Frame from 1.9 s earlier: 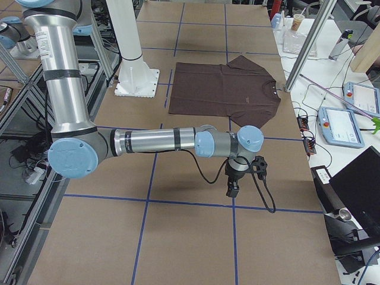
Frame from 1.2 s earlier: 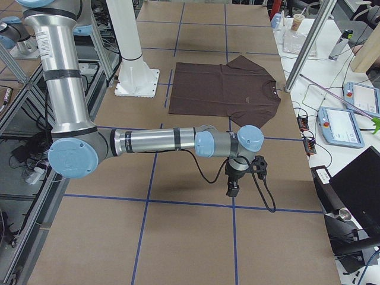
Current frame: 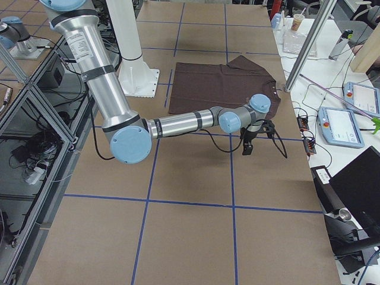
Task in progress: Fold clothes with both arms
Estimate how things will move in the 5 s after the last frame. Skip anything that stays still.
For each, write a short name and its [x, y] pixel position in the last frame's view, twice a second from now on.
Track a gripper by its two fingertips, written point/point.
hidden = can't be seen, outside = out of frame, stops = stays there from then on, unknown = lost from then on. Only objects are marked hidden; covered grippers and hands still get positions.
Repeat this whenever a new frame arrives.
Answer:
robot's left gripper: outside outside outside outside outside outside outside outside [223, 3]/[219, 7] [228, 24]/[225, 28] [234, 39]/[234, 44]
robot's right gripper: [244, 136]/[246, 151] [253, 128]/[251, 140] [252, 127]/[251, 138] [252, 129]/[251, 137] [252, 131]/[251, 135] [253, 128]/[253, 128] [252, 110]/[252, 110] [251, 102]/[251, 102] [249, 93]/[247, 100] [239, 89]/[237, 101] [231, 94]/[227, 108]

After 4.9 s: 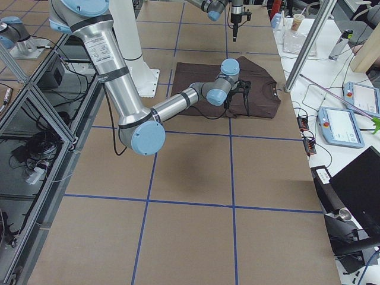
robot's left gripper: [234, 38]/[233, 42] [238, 49]/[238, 53] [240, 52]/[240, 57] [242, 53]/[242, 58] [241, 55]/[241, 59] [240, 57]/[240, 59] [242, 59]/[242, 59] [243, 61]/[243, 61] [240, 68]/[240, 68] [242, 69]/[242, 69] [244, 71]/[244, 71]

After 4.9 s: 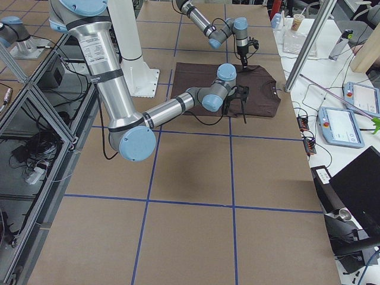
robot's left gripper: [244, 71]/[244, 71] [241, 67]/[243, 70] [229, 58]/[229, 60] [223, 55]/[223, 57] [222, 56]/[222, 58] [221, 56]/[222, 58] [221, 57]/[221, 59] [221, 57]/[221, 59] [216, 56]/[217, 58] [199, 54]/[200, 57] [183, 57]/[185, 63]
robot's right gripper: [230, 99]/[226, 113] [230, 95]/[226, 109] [215, 94]/[209, 107] [191, 100]/[184, 110] [177, 101]/[171, 109] [175, 104]/[168, 111] [175, 107]/[168, 114] [173, 111]/[170, 114] [171, 111]/[171, 111] [172, 108]/[171, 108] [173, 107]/[172, 108]

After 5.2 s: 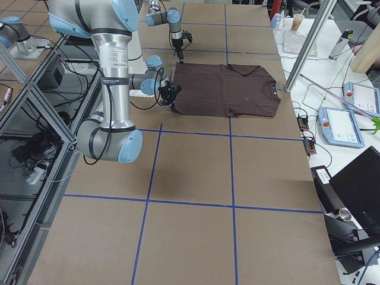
dark brown T-shirt: [224, 91] [224, 91] [224, 91] [224, 91] [224, 91] [224, 91] [225, 91] [226, 90] [227, 90] [230, 90] [235, 89]
robot's left gripper: [179, 58]/[181, 64] [175, 59]/[178, 65] [175, 60]/[178, 66] [175, 62]/[177, 66] [176, 63]/[177, 66] [176, 65]/[176, 65] [175, 59]/[175, 59] [171, 52]/[171, 52] [181, 53]/[181, 53] [205, 54]/[205, 54] [230, 55]/[230, 55]
robot's right gripper: [173, 107]/[173, 107] [173, 107]/[173, 107] [174, 107]/[173, 107] [174, 107]/[173, 107] [174, 107]/[173, 107] [174, 107]/[173, 107] [172, 105]/[172, 105] [168, 101]/[168, 101] [179, 98]/[179, 98] [208, 98]/[207, 98] [236, 105]/[236, 106]

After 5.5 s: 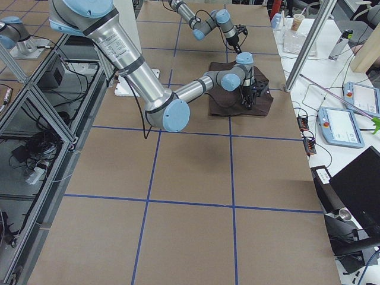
robot's right gripper: [250, 109]/[250, 109] [254, 110]/[254, 110] [256, 110]/[255, 110] [258, 110]/[258, 110] [259, 107]/[256, 111] [241, 103]/[236, 110] [218, 103]/[212, 110] [218, 108]/[211, 114] [218, 110]/[212, 116] [216, 113]/[215, 114] [214, 108]/[214, 109]

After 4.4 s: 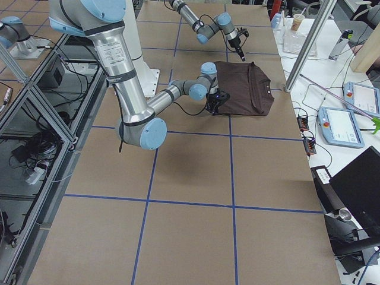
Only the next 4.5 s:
dark brown T-shirt: [242, 90] [242, 90] [219, 95] [192, 100] stops
robot's left gripper: [242, 59]/[243, 61] [242, 59]/[243, 61] [241, 59]/[243, 61] [236, 59]/[237, 61] [220, 58]/[221, 59] [201, 63]/[204, 64] [197, 67]/[200, 69] [195, 70]/[197, 71] stops
robot's right gripper: [217, 112]/[214, 115] [216, 110]/[215, 111] [187, 101]/[187, 101] [150, 93]/[149, 94] [162, 84]/[153, 92] [188, 82]/[178, 92] [195, 84]/[185, 94] stops

